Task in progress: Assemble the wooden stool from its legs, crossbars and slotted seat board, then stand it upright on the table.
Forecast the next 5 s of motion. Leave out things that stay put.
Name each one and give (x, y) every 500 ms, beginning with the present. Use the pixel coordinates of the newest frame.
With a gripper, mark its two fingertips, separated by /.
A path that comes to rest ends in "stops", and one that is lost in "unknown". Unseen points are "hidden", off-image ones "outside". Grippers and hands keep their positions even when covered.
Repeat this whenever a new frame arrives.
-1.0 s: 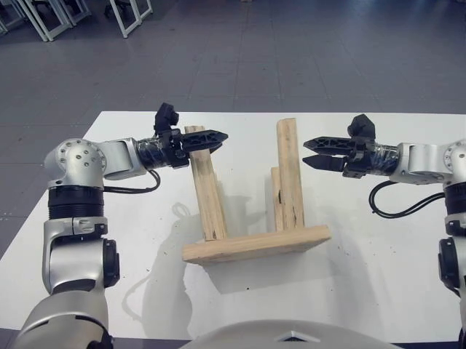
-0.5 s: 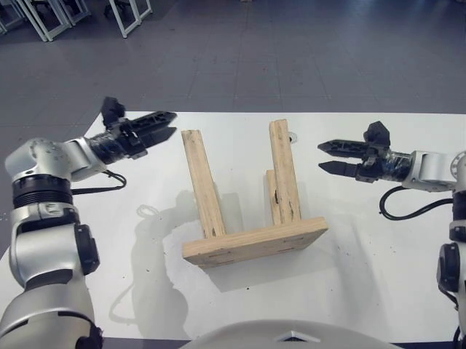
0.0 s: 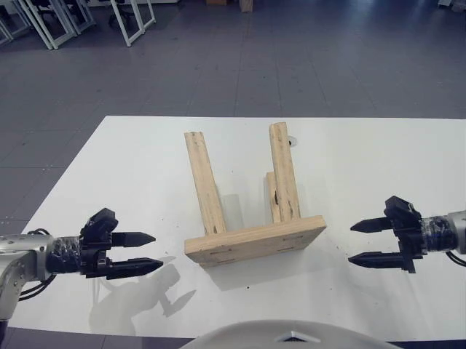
wooden stool: (249, 207) (249, 207) (253, 200) (258, 200) (269, 207) (282, 204) (277, 196) (276, 194) (275, 191) (275, 183) (276, 166)
left gripper: (163, 263)/(156, 239) (210, 263)/(203, 231) (220, 243)/(213, 220) (218, 221)/(211, 207) (216, 171)/(210, 174) (230, 165)/(224, 170) (227, 160)/(221, 166) (231, 153)/(225, 160) (235, 147)/(228, 153) (237, 135)/(230, 148) (236, 117)/(229, 143)
right gripper: (348, 260)/(350, 228) (304, 252)/(307, 217) (300, 240)/(302, 218) (317, 215)/(317, 203) (353, 156)/(341, 166) (359, 139)/(347, 152) (366, 201)/(363, 206) (363, 198)/(359, 204) (360, 196)/(356, 201) (354, 178)/(351, 188) (342, 135)/(343, 158)

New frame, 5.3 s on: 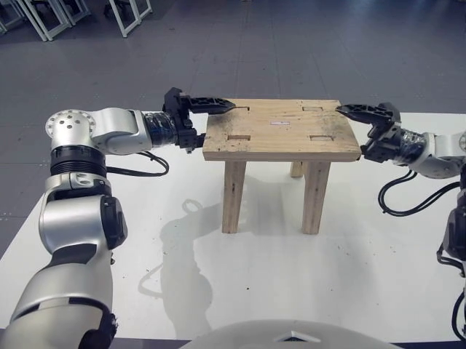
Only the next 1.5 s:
left gripper: (236, 106)/(229, 140) (188, 124)/(201, 144) (157, 159)/(200, 157) (166, 163)/(209, 162)
right gripper: (336, 109)/(338, 140) (378, 125)/(351, 148) (388, 169)/(342, 168) (374, 177)/(328, 174)

